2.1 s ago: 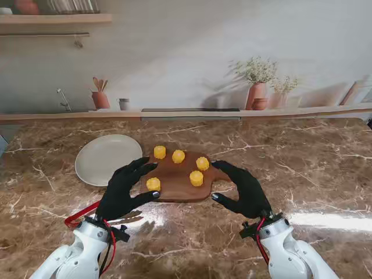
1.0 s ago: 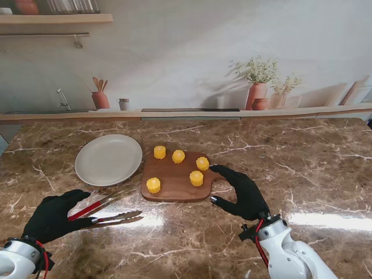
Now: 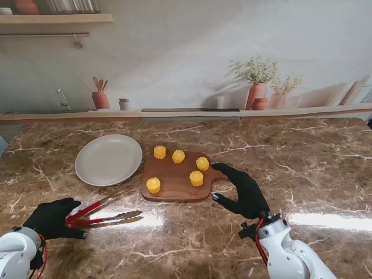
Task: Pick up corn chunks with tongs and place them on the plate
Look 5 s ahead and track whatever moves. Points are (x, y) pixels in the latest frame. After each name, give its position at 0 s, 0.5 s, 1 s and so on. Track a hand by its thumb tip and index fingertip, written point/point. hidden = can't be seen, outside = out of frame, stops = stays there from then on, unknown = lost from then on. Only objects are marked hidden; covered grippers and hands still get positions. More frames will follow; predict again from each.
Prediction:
metal tongs with red handles: (102, 212) (102, 212) (95, 216) (83, 224) (87, 220) (91, 217) (94, 213) (100, 210) (111, 201) (139, 179) (137, 177)
left black-gloved robot hand: (86, 235)/(80, 203) (87, 231)/(85, 203) (75, 232)/(79, 207) (65, 239)/(70, 212) (76, 235)/(80, 208) (86, 231)/(89, 205) (88, 228)/(89, 205) (93, 225)/(97, 203) (105, 216)/(109, 194) (131, 193)/(134, 171) (129, 188)/(132, 168)
right black-gloved robot hand: (213, 196)/(212, 165) (213, 196)/(212, 166) (213, 197)/(211, 167) (213, 198)/(211, 168) (213, 198)/(210, 168) (213, 199)/(210, 169) (213, 199)/(210, 169) (213, 197)/(211, 168) (213, 191)/(211, 164) (217, 173)/(219, 149) (220, 167)/(221, 144)

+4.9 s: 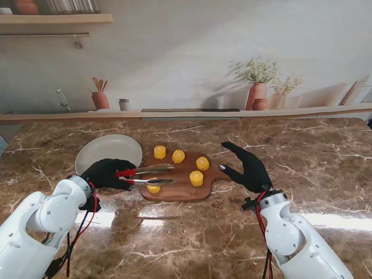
metal tongs with red handles: (140, 176) (121, 183) (124, 184) (126, 182) (129, 182) (116, 175) (91, 162) (84, 164) (95, 165) (121, 160) (136, 156)
yellow corn chunk: (153, 185) (153, 185) (153, 185) (153, 184) (153, 182) (141, 171) (114, 156) (102, 162) (98, 167) hidden hidden
left black-gloved robot hand: (132, 187)/(135, 167) (112, 194)/(117, 174) (116, 197)/(119, 177) (118, 193)/(121, 174) (122, 193)/(124, 176) (110, 185)/(110, 168) (87, 175)/(82, 159) (81, 178)/(74, 162) (91, 178)/(87, 160) (117, 172)/(114, 155) (131, 166)/(128, 149)

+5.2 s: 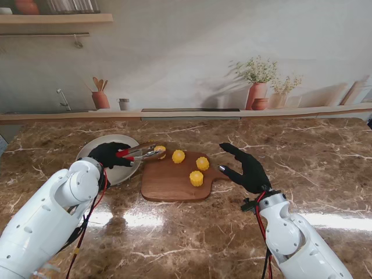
metal tongs with red handles: (138, 154) (141, 155) (141, 156) (118, 153) (89, 148) (94, 151) (129, 150) (152, 153) (159, 155) stops
yellow corn chunk: (160, 152) (160, 152) (161, 154) (139, 148) (109, 139) (108, 152) hidden hidden hidden hidden hidden
left black-gloved robot hand: (133, 163)/(130, 146) (136, 165)/(132, 149) (136, 166)/(133, 152) (116, 164)/(110, 150) (89, 160)/(80, 146) (93, 162)/(84, 150) (127, 160)/(122, 145) (148, 162)/(144, 147) (153, 164)/(151, 148) stops

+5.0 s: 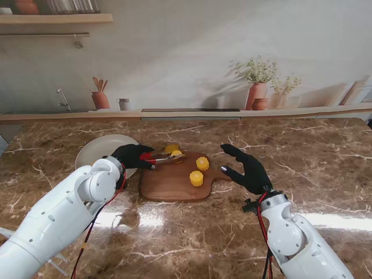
metal tongs with red handles: (159, 156) (158, 157) (148, 154) (115, 145) (98, 149) (123, 154) (160, 173) (167, 179) (170, 179) stops
yellow corn chunk: (177, 156) (176, 156) (167, 153) (134, 140) (109, 148) (103, 153) stops
left black-gloved robot hand: (154, 167)/(153, 149) (153, 168)/(152, 151) (145, 165)/(142, 148) (114, 157)/(107, 141) (97, 161)/(89, 147) (121, 165)/(115, 149) (154, 183)/(153, 168) (161, 189)/(160, 173) (163, 190)/(164, 173) stops

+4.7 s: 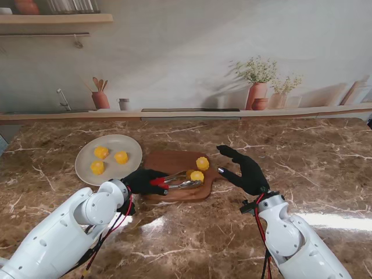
metal tongs with red handles: (174, 181) (170, 178) (133, 164) (103, 159) (126, 159) (150, 159) (170, 159) (179, 161) (185, 162) (186, 162) (187, 164)
yellow corn chunk: (197, 178) (193, 176) (153, 156) (121, 151) (117, 154) (113, 158) stops
left black-gloved robot hand: (167, 192)/(169, 175) (165, 189)/(163, 171) (130, 175)/(124, 160) (101, 171)/(93, 158) (124, 171)/(118, 156) (147, 170)/(143, 154) (168, 169)/(166, 153) (177, 170)/(176, 154) (182, 171)/(182, 154) (185, 173)/(184, 156) (186, 175)/(186, 158)

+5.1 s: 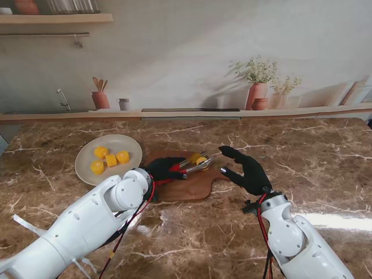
metal tongs with red handles: (187, 164) (187, 168) (182, 166) (156, 154) (112, 155) (90, 156) (89, 162) (93, 170) (92, 190) (105, 216) (127, 233)
yellow corn chunk: (202, 163) (204, 166) (200, 162) (174, 146) (126, 146) (105, 151) (102, 154) stops
left black-gloved robot hand: (186, 176)/(186, 159) (185, 178)/(184, 163) (181, 175)/(178, 160) (156, 164)/(150, 149) (112, 166)/(104, 153) (92, 167)/(82, 154) (90, 173)/(83, 158) (92, 183)/(88, 164) (91, 206)/(90, 182) (102, 233)/(105, 206) (122, 247)/(130, 223)
right black-gloved robot hand: (221, 169)/(219, 148) (221, 169)/(219, 148) (221, 169)/(219, 148) (220, 170)/(218, 148) (215, 172)/(212, 151) (213, 173)/(210, 152) (212, 174)/(210, 152) (213, 173)/(210, 152) (213, 174)/(210, 152) stops

